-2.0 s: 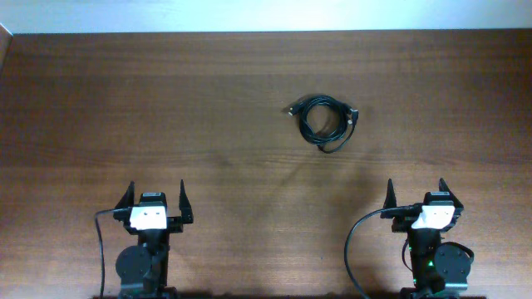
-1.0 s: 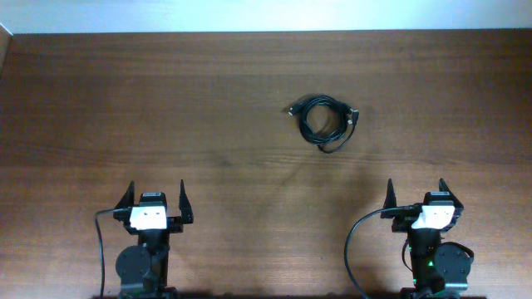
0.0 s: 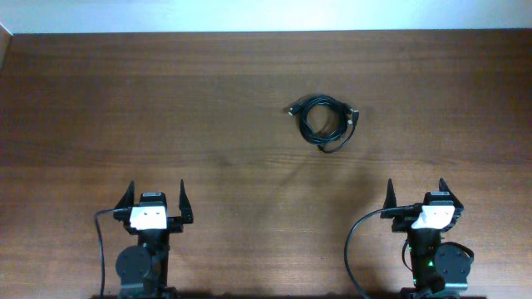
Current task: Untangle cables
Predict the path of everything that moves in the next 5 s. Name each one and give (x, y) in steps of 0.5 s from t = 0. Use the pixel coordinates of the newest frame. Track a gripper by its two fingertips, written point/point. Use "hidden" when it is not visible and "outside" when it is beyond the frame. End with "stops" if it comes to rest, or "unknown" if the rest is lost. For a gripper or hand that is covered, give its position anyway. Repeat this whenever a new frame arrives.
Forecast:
robot's left gripper: (135, 182)/(181, 181) (135, 182)/(181, 181) (135, 180)/(182, 180) (135, 157)/(188, 167) (181, 134)/(220, 154) (183, 124)/(219, 138) (185, 128)/(213, 118) (219, 109)/(253, 117) (225, 113)/(257, 122) stops
robot's right gripper: (391, 181)/(438, 181) (391, 181)/(438, 181) (391, 181)/(438, 181) (397, 176)/(454, 165) (377, 209)/(421, 178) (389, 151)/(427, 148) (383, 98)/(417, 115) (339, 117)/(369, 135) (334, 121)/(352, 147) (327, 135)/(328, 136) (325, 131)/(333, 141)

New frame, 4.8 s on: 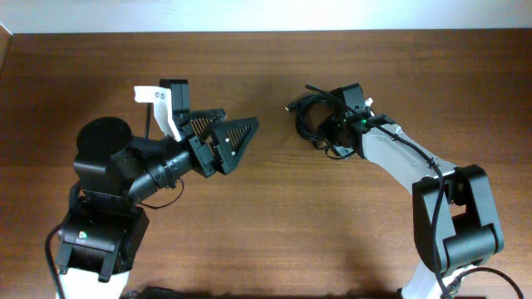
black cable 1: (321, 120) (321, 124) (314, 129) (296, 138) (288, 157) (280, 172) (261, 173) (251, 193) (240, 214) (238, 218) (238, 218)
black cable 2: (319, 119) (318, 122) (310, 128) (293, 142) (284, 160) (277, 177) (258, 175) (246, 194) (233, 215) (230, 219) (230, 219)
black cable 3: (318, 118) (316, 121) (306, 128) (288, 142) (279, 161) (273, 178) (255, 177) (244, 195) (231, 216) (229, 220) (229, 220)
robot's left gripper: (225, 113)/(257, 122) (225, 113)/(257, 122) (205, 124)/(242, 124) (244, 149)/(268, 189) (238, 146)/(266, 181) (233, 138)/(263, 172) (251, 150)/(252, 151) (227, 147)/(230, 150) (195, 132)/(221, 139) (176, 134)/(207, 131) (174, 135)/(210, 130)
robot's right gripper: (324, 131)/(332, 140) (322, 133)/(322, 134) (330, 123)/(330, 123) (309, 119)/(309, 118) (300, 147)/(300, 147) (286, 159)/(287, 158) (257, 166)/(260, 165) (282, 149)/(297, 150) (296, 177)/(319, 176) (259, 193)/(276, 185) (243, 205)/(255, 198)

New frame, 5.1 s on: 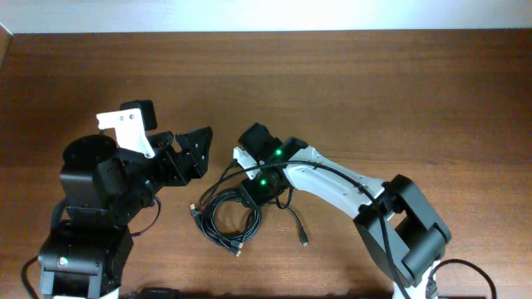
black cable 1: (238, 218) (250, 169) (241, 138) (218, 118) (224, 123) (239, 126) (240, 144) (247, 181) (247, 182) (245, 161) (242, 147)
black cable 2: (230, 219) (242, 169) (233, 136) (211, 115) (219, 120) (236, 126) (237, 141) (244, 175) (244, 176) (242, 161) (238, 153)
black cable 3: (229, 220) (239, 170) (229, 136) (207, 113) (217, 120) (236, 129) (237, 143) (242, 176) (242, 177) (241, 163) (237, 156)
robot's left gripper: (174, 135)/(210, 130) (172, 139)/(212, 134) (175, 148)/(217, 147) (214, 147)/(220, 149) (199, 144)/(233, 154) (213, 142)/(213, 142) (177, 140)/(184, 142) (146, 151)/(186, 152) (144, 154)/(192, 150) (141, 154)/(189, 149) (200, 144)/(232, 162)
robot's right gripper: (243, 205)/(255, 197) (255, 159)/(255, 159) (232, 102)/(232, 102) (196, 86)/(196, 86) (220, 76)/(220, 76) (213, 90)/(213, 90) (247, 96)/(250, 96) (261, 156)/(276, 149) (250, 207)/(258, 190) (259, 127)/(259, 127) (247, 73)/(247, 73)

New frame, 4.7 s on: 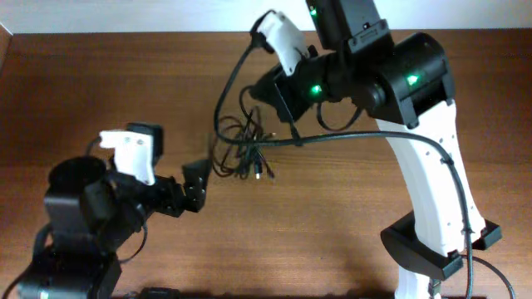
black cable 1: (244, 146) (240, 147) (235, 146) (237, 133) (143, 237) (143, 237) (143, 237) (157, 208) (170, 179) (287, 166) (281, 158)
black cable 2: (241, 151) (236, 154) (230, 158) (208, 145) (142, 253) (142, 253) (142, 253) (157, 224) (172, 195) (259, 173) (252, 169)
black cable 3: (240, 154) (235, 157) (229, 161) (209, 151) (141, 262) (141, 262) (141, 262) (157, 233) (172, 203) (249, 176) (243, 173)
robot's left gripper: (164, 149)/(212, 159) (203, 143)/(233, 159) (217, 149)/(217, 149) (134, 148)/(135, 148) (121, 148)/(151, 148) (101, 254)/(121, 230) (121, 290)/(122, 265) (119, 266)/(121, 232) (183, 158)/(183, 158) (245, 128)/(245, 128) (241, 128)/(240, 132)
robot's right gripper: (253, 90)/(253, 90) (233, 85)/(233, 85) (252, 83)/(252, 83) (411, 38)/(411, 38) (322, 68)/(349, 61) (263, 125)/(281, 109) (272, 142)/(292, 129) (271, 149)/(290, 138) (266, 148)/(285, 138) (264, 143)/(278, 125) (257, 103)/(257, 103)

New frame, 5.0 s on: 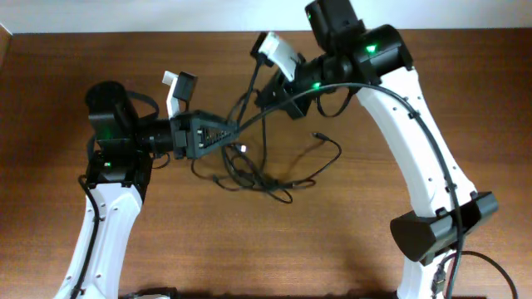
black cable 1: (281, 158) (303, 141) (306, 120) (285, 128) (280, 120) (286, 124) (325, 126) (382, 122) (416, 115) (453, 104) (528, 145)
black cable 2: (252, 169) (276, 145) (291, 149) (270, 153) (265, 147) (276, 153) (284, 159) stops
black cable 3: (243, 173) (268, 145) (280, 155) (267, 163) (263, 158) (272, 169) (277, 181) stops
robot's left gripper: (241, 128)/(240, 132) (242, 126)/(239, 136) (237, 139)/(248, 138) (262, 135)/(262, 135) (252, 145)/(268, 146) (242, 145)/(262, 145) (266, 156)/(287, 161) (265, 160)/(287, 165) stops
robot's right gripper: (257, 103)/(257, 103) outside outside (254, 2)/(255, 1) outside outside outside (528, 29)/outside (397, 97)/(423, 116) (397, 115)/(397, 115) outside

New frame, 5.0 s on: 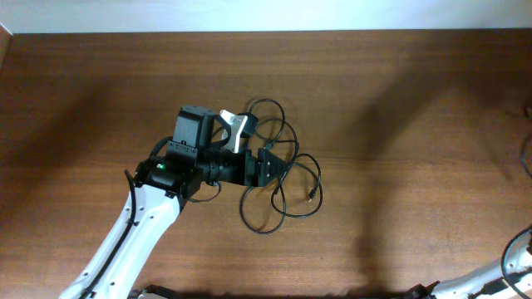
black cable 2: (284, 158) (284, 158) (284, 158) (284, 158) (284, 158) (284, 159) (256, 129) (287, 83) (391, 85) (478, 96) (501, 142)
black cable 3: (276, 184) (276, 184) (276, 184) (276, 184) (276, 184) (276, 185) (247, 168) (278, 141) (296, 153) (309, 162) (309, 162)
robot's left gripper: (263, 163)/(288, 167) (263, 163)/(288, 167) (221, 125)/(245, 127) (205, 139)/(236, 143) (204, 144)/(237, 147) (204, 144)/(237, 148) (201, 153)/(235, 154) (205, 164)/(238, 159) stops
robot's right gripper: outside outside (447, 79)/(477, 77) (358, 172)/(397, 165) (277, 147)/(306, 159) (287, 165)/(288, 166) (246, 103)/(246, 103) outside (300, 36)/(300, 36) (530, 51)/(530, 51) outside

